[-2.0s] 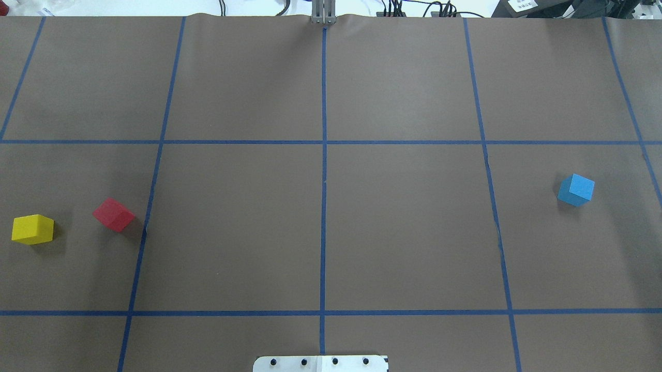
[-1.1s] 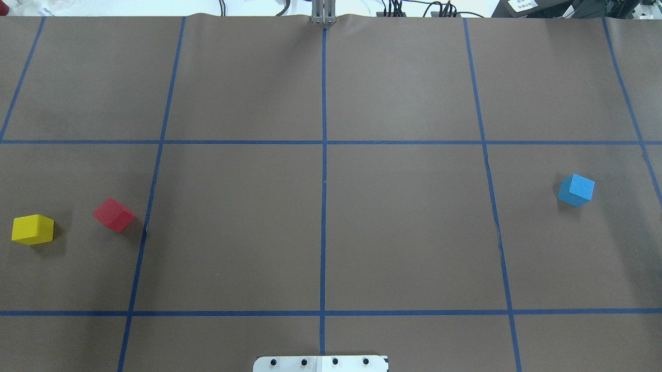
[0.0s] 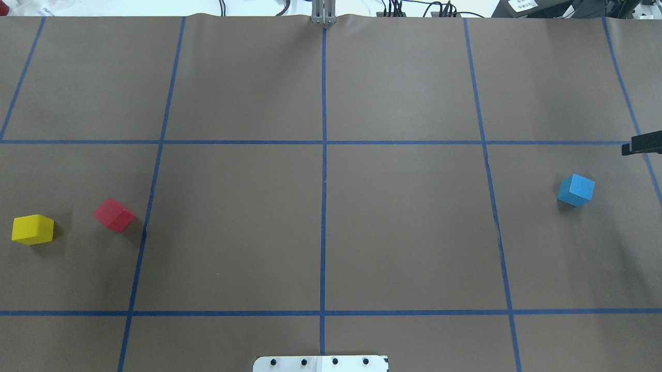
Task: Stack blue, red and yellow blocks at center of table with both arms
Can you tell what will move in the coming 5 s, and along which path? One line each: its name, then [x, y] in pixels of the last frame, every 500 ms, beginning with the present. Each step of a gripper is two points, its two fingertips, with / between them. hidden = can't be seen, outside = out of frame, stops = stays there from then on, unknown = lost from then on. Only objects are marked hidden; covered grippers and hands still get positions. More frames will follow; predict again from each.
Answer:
blue block: [576, 190] [576, 190] [576, 190] [578, 190] [579, 190] [529, 168] [416, 163] [337, 167] hidden hidden [325, 178]
robot's right gripper: [628, 150]/outside [576, 165]/[616, 176] [565, 174]/[605, 186] [562, 185]/[600, 196] [567, 190]/[589, 195] [524, 172]/[546, 173] [404, 166]/[424, 164] [329, 172]/[350, 169] [306, 176]/[328, 173] [312, 178]/[338, 176] [311, 155]/[349, 156]

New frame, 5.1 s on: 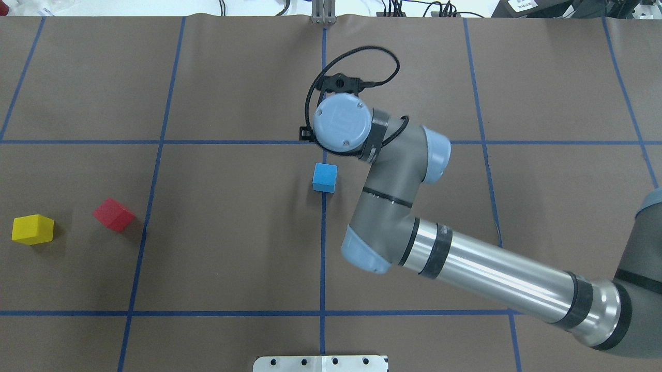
red block: [114, 215] [114, 215] [114, 215] [114, 215] [114, 215] [116, 215] [118, 215] [145, 197] [238, 161] [321, 156] [327, 164]
robot's left gripper: outside outside outside/[24, 144] [65, 169]/[91, 192] [95, 196]/[120, 219] [99, 203]/[125, 225] [109, 209]/[127, 224] [137, 192]/[154, 204] [229, 156]/[252, 161] [315, 154]/[338, 158] [317, 163]/[340, 168]
robot's right gripper: [316, 142]/[354, 143] [391, 67]/[432, 69] [546, 65]/[587, 58] outside outside outside outside outside outside stops

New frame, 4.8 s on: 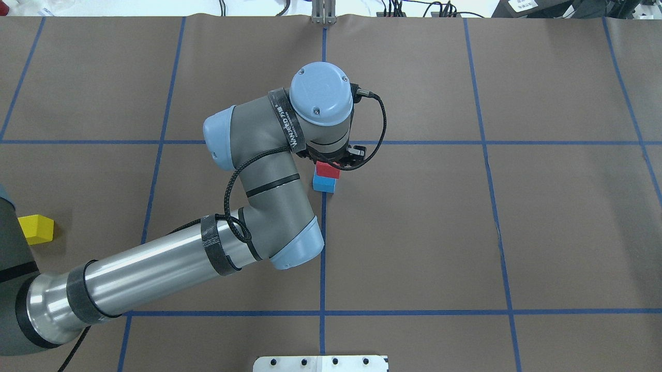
robot's left gripper: [319, 160]/[342, 164] [317, 166]/[339, 170] [315, 167]/[338, 171] [313, 166]/[340, 171] [305, 159]/[344, 167] [230, 144]/[270, 155] [70, 155]/[111, 171] [3, 199]/[46, 198] outside/[35, 213] [5, 230]/[45, 226] [10, 235]/[49, 231]

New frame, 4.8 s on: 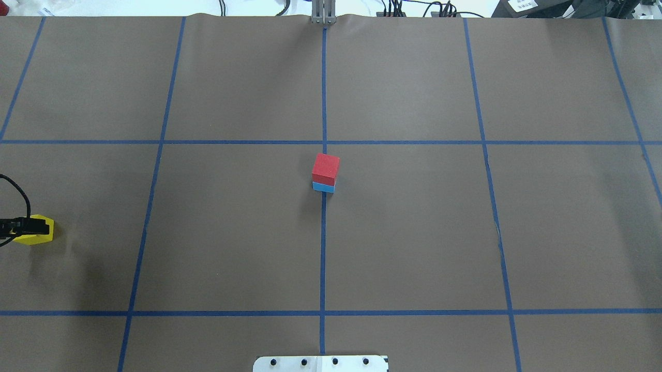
yellow block: [33, 229] [37, 228] [47, 222] [121, 185] [238, 144] [320, 141] [327, 153] [326, 156] stops
robot's left gripper: [8, 234]/[48, 230] [13, 235]/[49, 232] [33, 230]/[56, 230] [110, 183]/[134, 186] [238, 141]/[262, 146] [311, 143]/[336, 148] [314, 156]/[338, 162] [315, 159]/[338, 165] [315, 161]/[339, 166] [315, 161]/[340, 167] [308, 158]/[349, 168]

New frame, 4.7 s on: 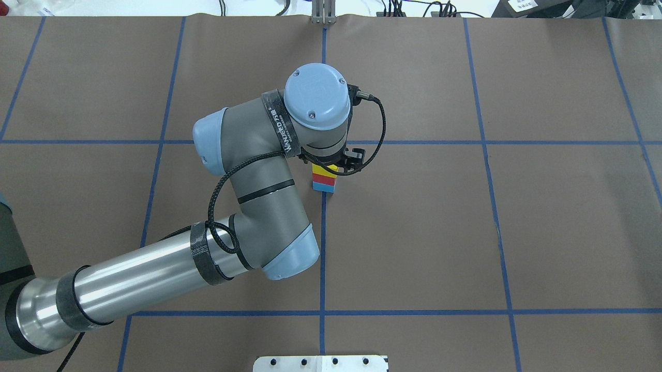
robot's left gripper: [312, 160]/[343, 168] [295, 157]/[338, 168] [155, 113]/[199, 134] outside/[4, 97] outside outside outside outside outside outside outside

